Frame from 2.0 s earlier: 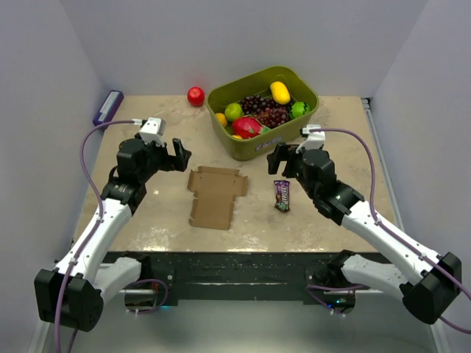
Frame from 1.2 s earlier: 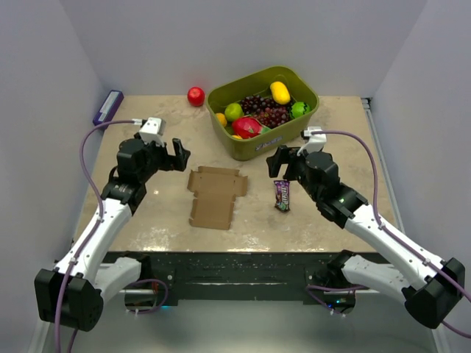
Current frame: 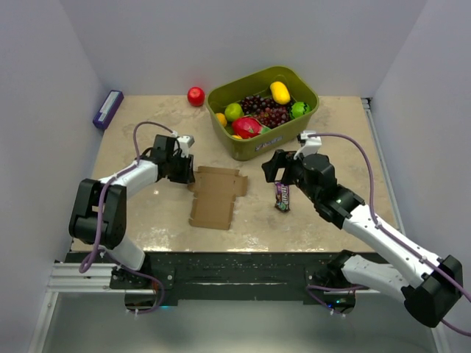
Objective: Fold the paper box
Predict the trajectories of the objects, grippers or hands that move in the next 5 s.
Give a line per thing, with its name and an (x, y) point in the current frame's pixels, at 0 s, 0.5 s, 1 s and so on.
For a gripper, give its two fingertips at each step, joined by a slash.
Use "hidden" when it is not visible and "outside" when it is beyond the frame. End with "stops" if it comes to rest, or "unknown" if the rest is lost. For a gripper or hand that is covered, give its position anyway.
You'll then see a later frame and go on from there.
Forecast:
brown cardboard box blank: (216, 196) (218, 187) (220, 170) (226, 178) (238, 197) (246, 210) (245, 214) (244, 211) (248, 201) (247, 207) (247, 208)
robot's left gripper: (188, 180)/(194, 181) (195, 178)/(195, 178) (191, 158)/(191, 158) (202, 163)/(202, 163) (214, 177)/(214, 177) (221, 187)/(221, 187) (221, 189)/(221, 189) (218, 181)/(223, 200) (216, 187)/(222, 206) (222, 200)/(222, 208) (224, 210)/(224, 210)
robot's right gripper: (263, 165)/(285, 163) (265, 166)/(286, 166) (234, 159)/(248, 163) (228, 154)/(242, 157) (233, 175)/(253, 168) (241, 187)/(258, 170) (243, 194)/(246, 189) (245, 195)/(245, 195) (249, 184)/(249, 184) (249, 188)/(249, 188) (249, 188)/(249, 188)

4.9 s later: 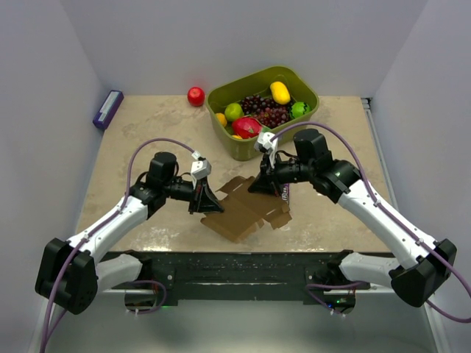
robot's left gripper: (224, 209)/(224, 209) (223, 201)/(224, 215) (218, 185)/(221, 194) (217, 184)/(221, 190) (224, 192)/(227, 197) (229, 197)/(231, 200) (233, 196)/(236, 198) (220, 179)/(233, 190) (227, 158)/(240, 169) (231, 163)/(241, 173) (237, 168)/(245, 178)

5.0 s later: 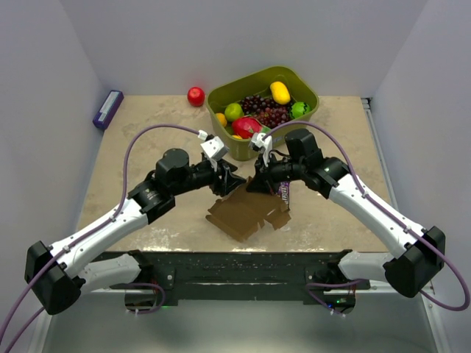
robot's left gripper: (238, 169)/(245, 180) (241, 170)/(248, 180) (244, 170)/(250, 180) (235, 168)/(247, 186) (237, 171)/(248, 190) (235, 175)/(247, 196) (239, 185)/(239, 185) (229, 190)/(229, 190) (228, 182)/(228, 182) (227, 183)/(227, 183) (229, 188)/(229, 188)
robot's right gripper: (247, 188)/(247, 188) (247, 188)/(247, 188) (248, 188)/(248, 188) (247, 189)/(248, 189) (247, 190)/(247, 190) (247, 189)/(247, 189) (247, 189)/(248, 188) (250, 167)/(269, 161) (242, 170)/(254, 179) (245, 166)/(254, 180) (250, 169)/(257, 185)

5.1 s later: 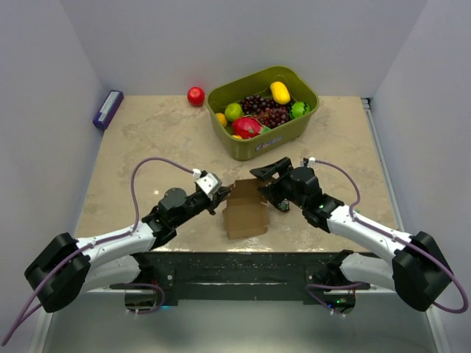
brown cardboard box blank: (247, 207) (248, 210) (252, 211) (253, 210) (257, 208) (262, 209) (270, 212) (270, 210) stops
purple candy packet: (282, 196) (282, 196) (282, 196) (282, 196) hidden hidden (288, 194) (291, 194) stops
robot's left gripper: (230, 189)/(230, 189) (232, 192)/(232, 192) (233, 195)/(233, 195) (233, 195)/(233, 195) (229, 196)/(233, 200) (227, 193)/(234, 201) (228, 189)/(235, 197) (226, 192)/(235, 201) (226, 204)/(234, 213) (235, 215)/(241, 224) (244, 212)/(251, 220)
robot's right gripper: (252, 171)/(258, 187) (257, 176)/(260, 184) (257, 183)/(259, 186) (255, 184)/(255, 184) (256, 185)/(256, 185) (259, 186)/(259, 186) (265, 192)/(265, 192) (266, 190)/(266, 190) stops

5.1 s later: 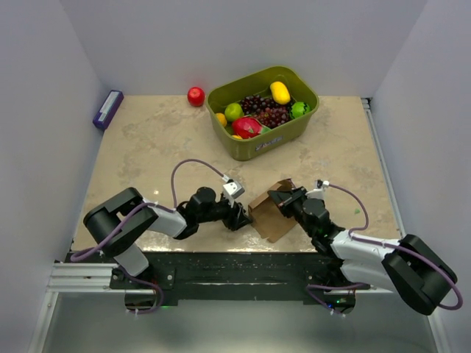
brown cardboard box blank: (274, 210) (274, 210) (276, 210) (277, 210) (277, 210) (280, 211) (274, 214) (262, 218) (256, 222) (253, 227) (253, 227)
robot's left gripper: (246, 211)/(252, 220) (249, 209)/(255, 217) (251, 210)/(258, 217) (253, 209)/(260, 217) (256, 207)/(264, 215) (260, 204)/(265, 208) (255, 202)/(260, 205) (243, 202)/(247, 206) (242, 209)/(244, 214) (238, 210)/(241, 214) (236, 207)/(239, 212)
robot's right gripper: (269, 192)/(269, 192) (270, 192)/(270, 192) (273, 194)/(273, 194) (274, 193)/(274, 193) (275, 192)/(275, 192) (275, 192)/(275, 192) (277, 194)/(281, 198) (275, 184)/(289, 190) (261, 198)/(275, 198) (257, 200)/(271, 201) (257, 208)/(265, 216)

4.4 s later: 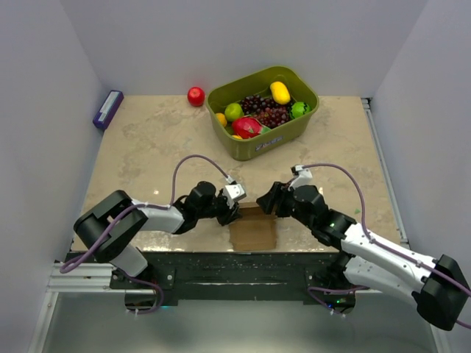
brown cardboard box blank: (253, 227) (253, 227) (252, 227) (254, 225) (256, 224) (258, 224) (258, 224) (258, 224) (259, 220) stops
robot's left gripper: (239, 210)/(242, 215) (236, 207)/(239, 212) (238, 208)/(241, 213) (239, 209)/(241, 213) (237, 206)/(245, 218) (229, 210)/(238, 222) (229, 217)/(234, 223) (236, 213)/(238, 215) (239, 209)/(241, 211) (239, 205)/(242, 207) (237, 203)/(241, 205)
robot's right gripper: (257, 200)/(272, 200) (257, 209)/(265, 217) (256, 203)/(260, 210) (255, 201)/(256, 202) (256, 200)/(256, 200) (256, 200)/(257, 200) (257, 201)/(257, 201) (257, 200)/(257, 200) stops

